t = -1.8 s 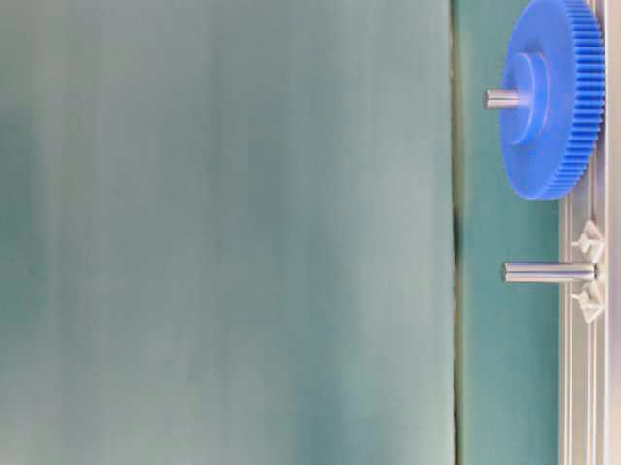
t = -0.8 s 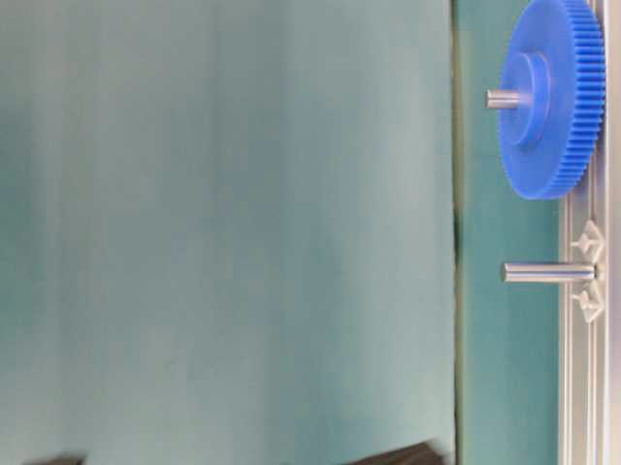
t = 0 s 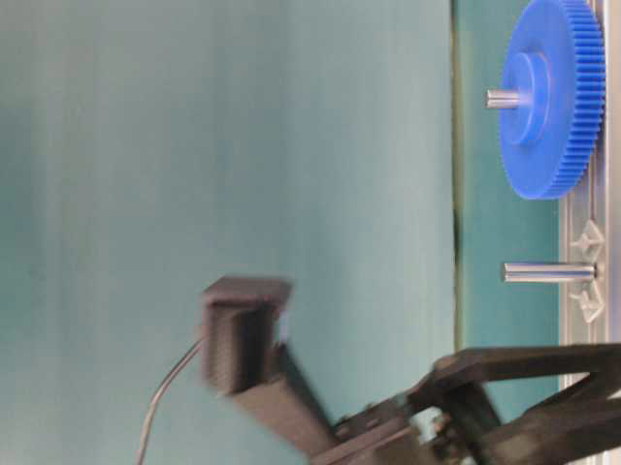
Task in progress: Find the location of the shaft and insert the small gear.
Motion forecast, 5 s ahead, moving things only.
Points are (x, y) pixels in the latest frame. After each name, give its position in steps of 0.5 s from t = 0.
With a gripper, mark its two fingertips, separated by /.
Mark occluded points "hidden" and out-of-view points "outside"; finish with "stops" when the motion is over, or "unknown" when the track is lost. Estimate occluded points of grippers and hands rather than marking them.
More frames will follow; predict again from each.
small blue gear: hidden hidden hidden hidden hidden hidden hidden (544, 289) (461, 282) (461, 293) (484, 284)
robot's left gripper: (594, 301)/outside outside outside outside outside outside outside (409, 233)/(437, 237) (377, 224)/(404, 223) (356, 235)/(380, 238) (430, 232)/(466, 237)

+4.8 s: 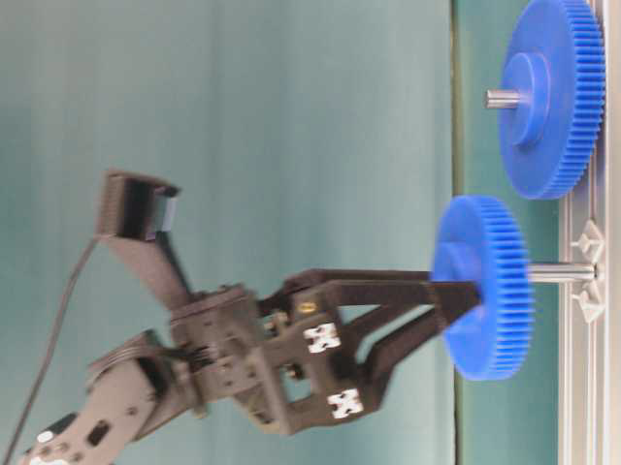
small blue gear: (483, 288) (486, 279) (489, 271) (488, 268) (483, 295) (487, 300) (497, 278) (499, 273) stops
robot's left gripper: (407, 234)/(440, 239) (429, 234)/(464, 236) (434, 249)/(471, 258) (430, 256)/(464, 262) (414, 262)/(446, 270) (434, 238)/(470, 246) (428, 229)/(463, 234) (427, 221)/(462, 225) (428, 224)/(463, 228) (425, 220)/(470, 225) (414, 213)/(457, 215)

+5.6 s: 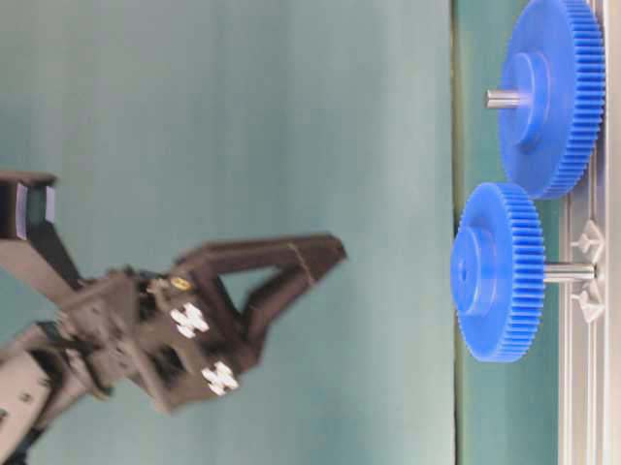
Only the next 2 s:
small blue gear: (500, 272) (519, 272) (538, 272) (545, 272) (545, 272)
robot's left gripper: (300, 205)/(310, 207) (378, 219)/(380, 220) (403, 208)/(405, 209) (234, 263)/(235, 264) (210, 353)/(210, 355)

